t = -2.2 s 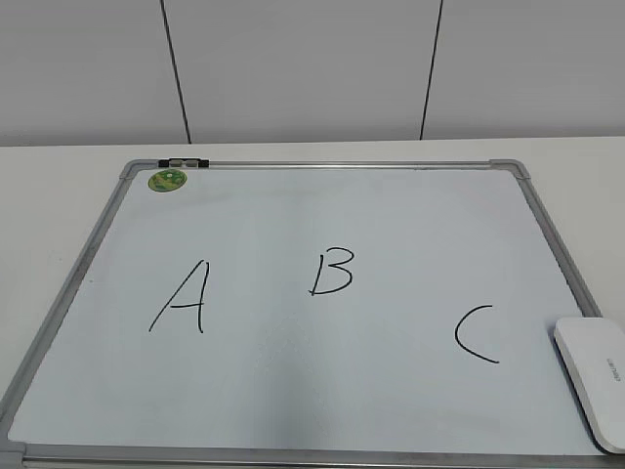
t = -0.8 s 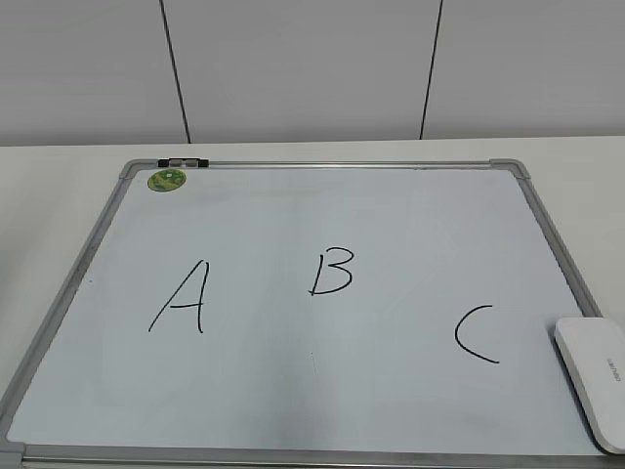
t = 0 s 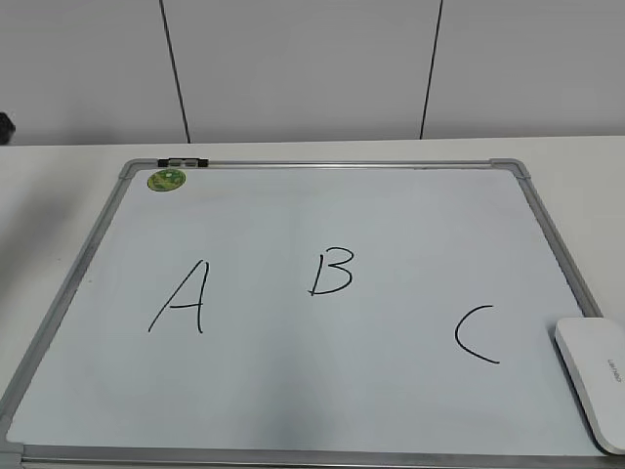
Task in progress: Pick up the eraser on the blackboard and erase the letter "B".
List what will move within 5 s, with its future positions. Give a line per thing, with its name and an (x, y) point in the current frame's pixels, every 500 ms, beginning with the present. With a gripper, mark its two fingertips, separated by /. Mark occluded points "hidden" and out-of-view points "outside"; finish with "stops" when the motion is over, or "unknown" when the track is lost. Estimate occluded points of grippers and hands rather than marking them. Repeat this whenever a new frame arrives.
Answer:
left gripper: outside (20, 243)/(46, 243) (37, 258)/(60, 258) (51, 258)/(73, 259) (58, 262)/(79, 263) (65, 273)/(84, 273) stops
right gripper: outside outside outside outside outside outside outside outside outside (602, 377)/(623, 367) (573, 372)/(623, 362)

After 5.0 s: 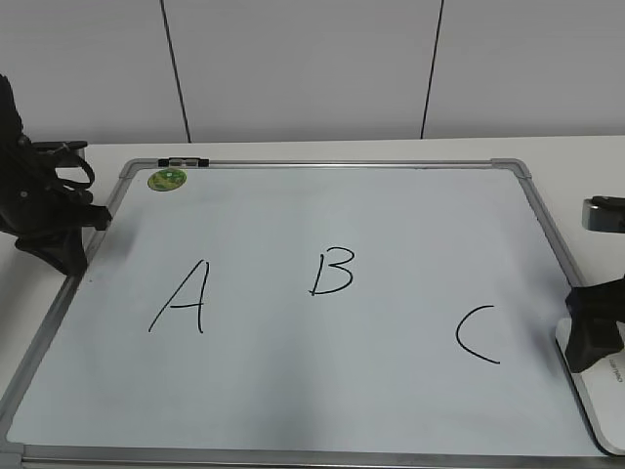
white board eraser: (603, 383) (603, 383) (603, 383) (551, 329) (479, 269) (399, 244) (364, 259) (330, 278) (323, 283) (366, 259) (422, 231)
right gripper: (573, 372)/(623, 362) (565, 388)/(623, 376) (569, 390)/(623, 379) (514, 336)/(577, 321) (442, 276)/(507, 257) (368, 252)/(423, 231) (334, 269)/(386, 244) (299, 289)/(352, 260) (291, 293)/(346, 266) (334, 267)/(389, 246) (389, 237)/(445, 218)

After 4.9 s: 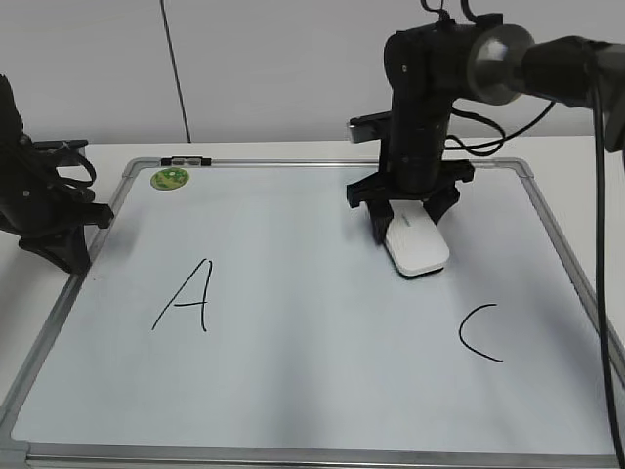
white board eraser: (410, 236) (482, 227) (553, 287) (589, 317) (577, 305) (565, 287) (573, 270) (569, 280) stops
left gripper: (72, 274)/(83, 274) (72, 274)/(83, 274) (72, 274)/(83, 274) (72, 274)/(83, 274) (72, 274)/(83, 274) (72, 274)/(83, 274) (72, 274)/(83, 274) (67, 271)/(81, 271) (41, 259)/(71, 259) (15, 247)/(61, 247) (0, 200)/(34, 200)
right gripper: (379, 243)/(434, 225) (446, 233)/(507, 211) (516, 292)/(583, 270) (551, 321)/(623, 302) (537, 308)/(614, 296) (525, 290)/(599, 282) (535, 276)/(606, 267) (534, 281)/(603, 273) (541, 261)/(610, 256) (548, 241)/(617, 238) (568, 213)/(623, 212)

